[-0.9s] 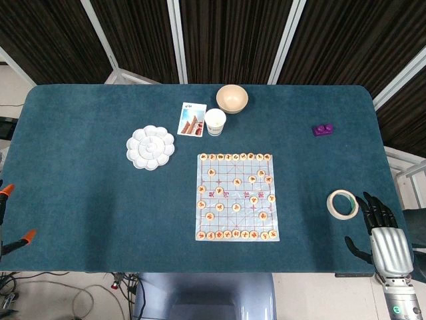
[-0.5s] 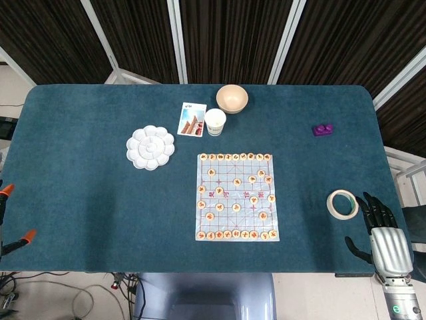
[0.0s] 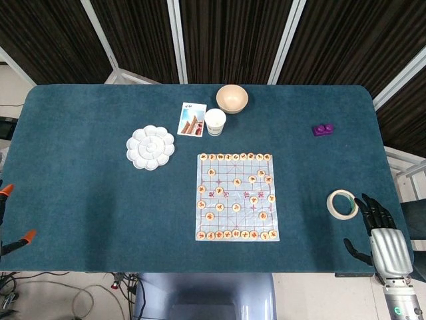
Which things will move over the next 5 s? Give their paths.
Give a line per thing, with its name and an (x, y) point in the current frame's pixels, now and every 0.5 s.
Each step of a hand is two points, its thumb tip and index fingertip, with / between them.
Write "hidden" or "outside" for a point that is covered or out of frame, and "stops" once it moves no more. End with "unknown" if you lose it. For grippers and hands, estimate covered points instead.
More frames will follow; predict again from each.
right robot hand, silver with black fingers: (345, 240)/(355, 199) (322, 233)/(319, 189) (287, 218)/(281, 185) (260, 216)/(254, 194) (248, 215)/(243, 196) (243, 213)/(240, 197) (243, 213)/(240, 198) (242, 214)/(240, 201) (240, 214)/(238, 202) stops

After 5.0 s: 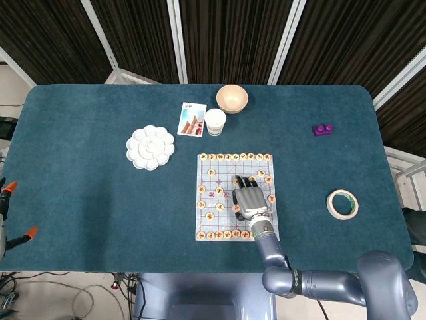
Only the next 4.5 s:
round wooden Chinese chess piece with red character: (236, 208) (236, 207) (236, 204) (239, 199) stops
right robot hand, silver with black fingers: (237, 213)/(236, 203) (236, 213)/(235, 203) (236, 210)/(236, 200) (239, 204)/(238, 194) (236, 205)/(235, 195) (236, 205)/(236, 195) (236, 205)/(236, 195) (236, 206)/(235, 194) (230, 198)/(227, 176) (269, 209)/(265, 172)

